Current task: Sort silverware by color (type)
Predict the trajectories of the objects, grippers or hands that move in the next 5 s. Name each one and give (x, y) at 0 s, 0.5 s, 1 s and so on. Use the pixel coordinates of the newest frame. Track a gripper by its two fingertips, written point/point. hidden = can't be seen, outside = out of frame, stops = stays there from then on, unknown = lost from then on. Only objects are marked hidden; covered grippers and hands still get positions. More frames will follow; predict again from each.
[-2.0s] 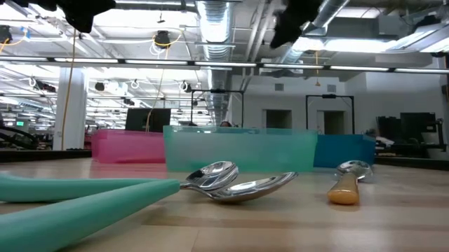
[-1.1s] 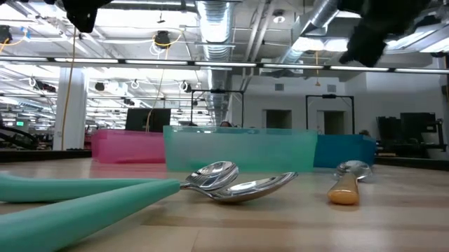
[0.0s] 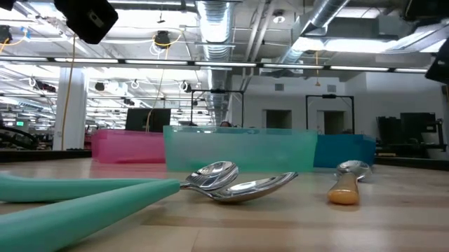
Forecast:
robot's right gripper: outside outside/(429, 78) (374, 29)/(362, 57) (416, 99)/(405, 116) (434, 72)/(420, 91) outside outside outside outside outside outside

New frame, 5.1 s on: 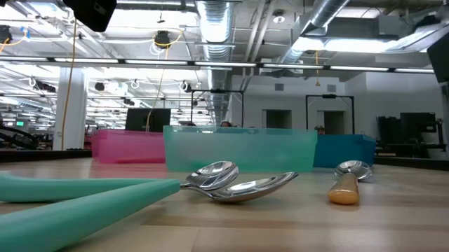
silver metal spoon: hidden hidden hidden hidden (431, 174) (429, 173) (428, 171) (412, 144) (396, 117) (371, 88) (308, 54)
robot's left gripper: outside outside outside outside outside (148, 13)/outside (153, 7)/outside outside outside outside outside
robot's right gripper: outside outside outside outside outside outside outside outside outside/(448, 170) (368, 84)/(367, 87) outside

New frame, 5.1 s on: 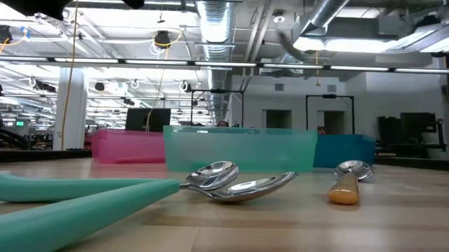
silver metal spoon: (296, 48) (208, 12) (182, 14) (171, 21) (161, 28) (164, 36) (165, 43) (166, 48) (169, 52) (186, 63) (224, 83)
robot's left gripper: outside outside outside outside outside outside (182, 6)/outside (180, 1)/(180, 0) (181, 6)/(181, 5) (165, 14)/(161, 6) (150, 34)/(148, 24)
robot's right gripper: outside outside outside outside outside outside (162, 6)/(163, 9) (163, 11)/(165, 13) (166, 20)/(168, 22) (169, 29)/(171, 31) (206, 56)/(208, 57)

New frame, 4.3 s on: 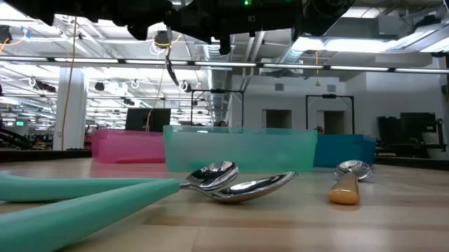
silver metal spoon: (170, 55) (209, 75) (247, 96) (285, 116) hidden hidden hidden hidden hidden hidden hidden
robot's left gripper: (175, 12)/(173, 7) (152, 28)/(150, 17) (148, 40)/(147, 30) (147, 44)/(145, 34) (146, 45)/(145, 35) (146, 45)/(145, 35) (146, 45)/(145, 35) (146, 45)/(145, 35) (145, 48)/(144, 38) (139, 28)/(135, 15) (129, 17)/(123, 2)
robot's right gripper: (167, 22)/(169, 25) (185, 41)/(187, 43) (238, 81)/(240, 82) (283, 118)/(284, 118) (305, 145)/(307, 145) (307, 154)/(309, 154) (307, 155)/(309, 154) (303, 154)/(310, 153) (284, 126)/(290, 126) (266, 66)/(270, 69) outside

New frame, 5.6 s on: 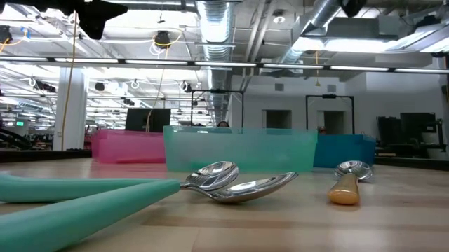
spoon with mint green handle: hidden hidden hidden hidden hidden hidden hidden hidden hidden (370, 103) (282, 80)
robot's left gripper: (127, 10)/outside (128, 20)/(117, 1) (130, 15)/outside (130, 18)/outside (130, 21)/(119, 3) (130, 22)/(119, 4) (129, 23)/(119, 5) stops
robot's right gripper: outside outside/(320, 9) (398, 26)/(387, 54) outside outside outside outside outside outside (373, 123)/(368, 123) (245, 55)/(246, 57)

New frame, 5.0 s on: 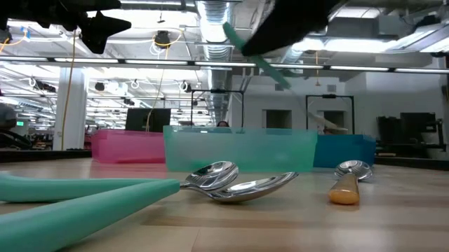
spoon with mint green handle: (282, 80) (213, 48) (196, 34) (209, 53) (226, 79) (236, 97) (238, 115) (237, 130) (237, 131) (237, 131) hidden
robot's left gripper: (130, 25)/(121, 8) (129, 29)/(120, 12) (129, 30)/(119, 13) stops
robot's right gripper: (245, 55)/(246, 57) (193, 19)/(194, 20) outside (199, 23)/(198, 26) (211, 55)/(209, 58) (220, 81)/(219, 84) (220, 101)/(221, 103) (218, 120)/(218, 122) (218, 120)/(218, 122) (218, 120)/(220, 123) (213, 97)/(215, 102)

